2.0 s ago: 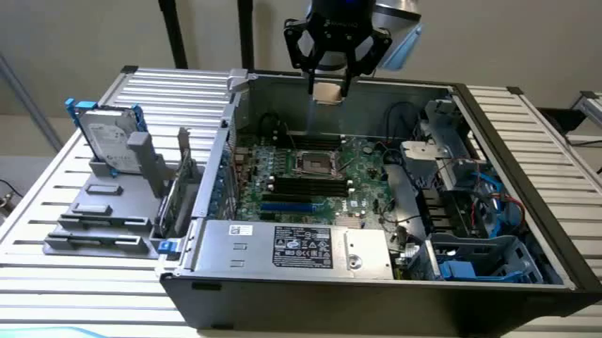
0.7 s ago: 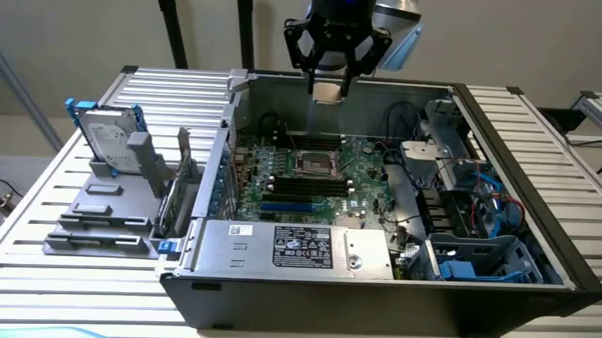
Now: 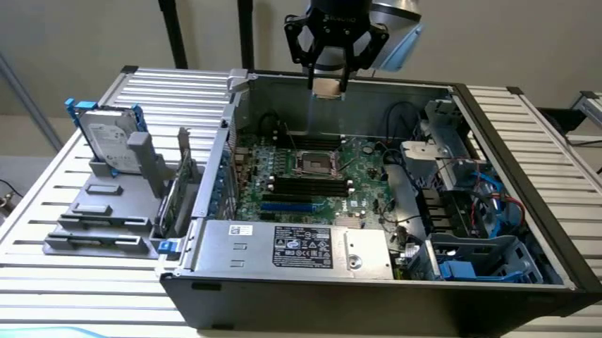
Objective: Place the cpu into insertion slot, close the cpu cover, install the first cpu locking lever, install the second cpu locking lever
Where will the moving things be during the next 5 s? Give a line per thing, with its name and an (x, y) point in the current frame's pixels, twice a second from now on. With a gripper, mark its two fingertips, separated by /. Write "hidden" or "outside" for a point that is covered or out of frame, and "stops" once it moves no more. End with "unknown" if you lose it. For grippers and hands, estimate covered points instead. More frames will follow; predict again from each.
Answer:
gripper: (340, 88)/(311, 85) (342, 89)/(314, 86) (343, 90)/(315, 86) (343, 91)/(315, 86) (343, 92)/(316, 86) (344, 94)/(317, 86) (344, 95)/(318, 86) (344, 96)/(319, 87) stops

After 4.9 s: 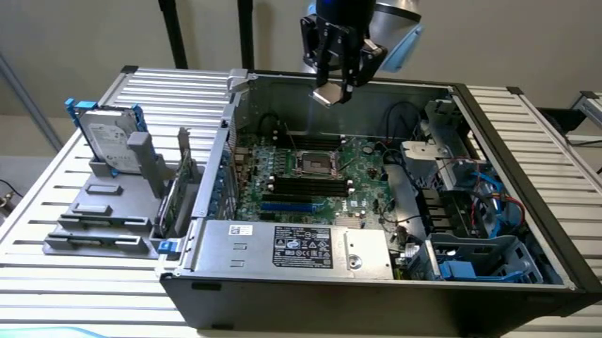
gripper: (343, 100)/(322, 87) (342, 101)/(323, 88) (341, 103)/(324, 89) (340, 105)/(325, 90) (338, 107)/(325, 92) (337, 109)/(325, 94) (336, 110)/(326, 95) (335, 111)/(326, 95) (337, 111)/(329, 95) stops

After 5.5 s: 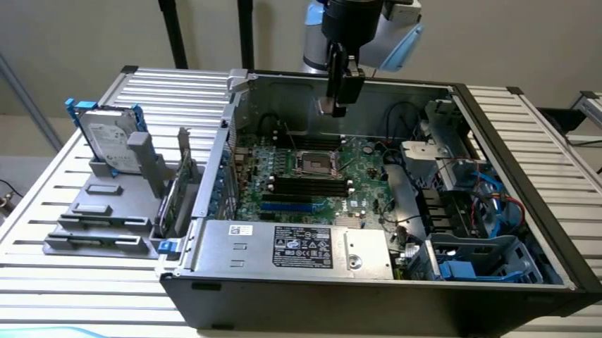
square silver CPU: (331, 105) (330, 108) (330, 111) (331, 113) (330, 115) (329, 116) (329, 120) (327, 124) (326, 129) (325, 133) (324, 137)
gripper: (338, 115)/(332, 100) (336, 118)/(332, 102) (336, 120)/(332, 105) (336, 123)/(333, 108) (334, 125)/(332, 110) (333, 127)/(331, 112) (332, 131)/(330, 116) (330, 135)/(328, 120) (329, 140)/(327, 124) (328, 144)/(326, 128) (326, 148)/(324, 132)

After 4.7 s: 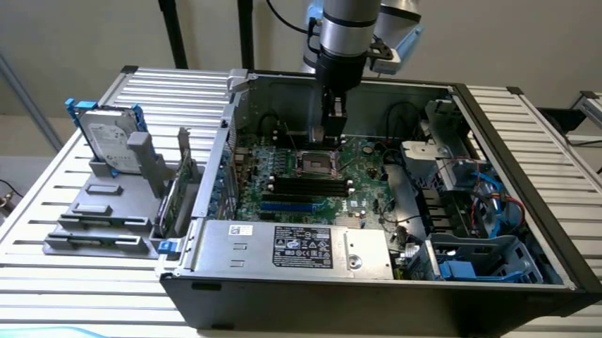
square silver CPU: (325, 134) (323, 138) (322, 143) (321, 147) (320, 151) (320, 154) (319, 156) stops
gripper: (327, 145)/(325, 130) (325, 150)/(324, 134) (325, 155)/(323, 139) (323, 160)/(322, 144) (322, 164)/(320, 148) (321, 167)/(319, 151) (320, 170)/(319, 154) (320, 172)/(318, 157) stops

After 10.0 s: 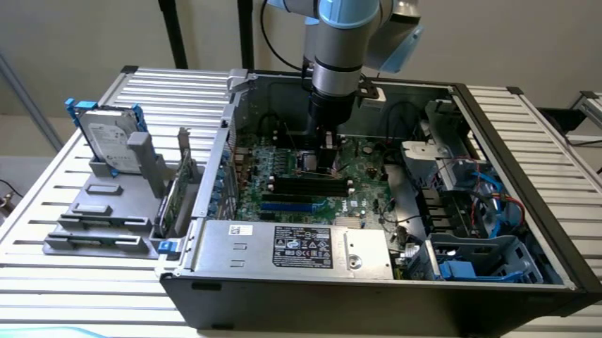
gripper: (319, 176)/(318, 159) (319, 176)/(317, 159) (318, 176)/(317, 158) (318, 176)/(316, 158) (318, 175)/(316, 157) (318, 174)/(316, 156) (318, 170)/(317, 152) (309, 165)/(309, 154) (297, 161)/(297, 158) stops

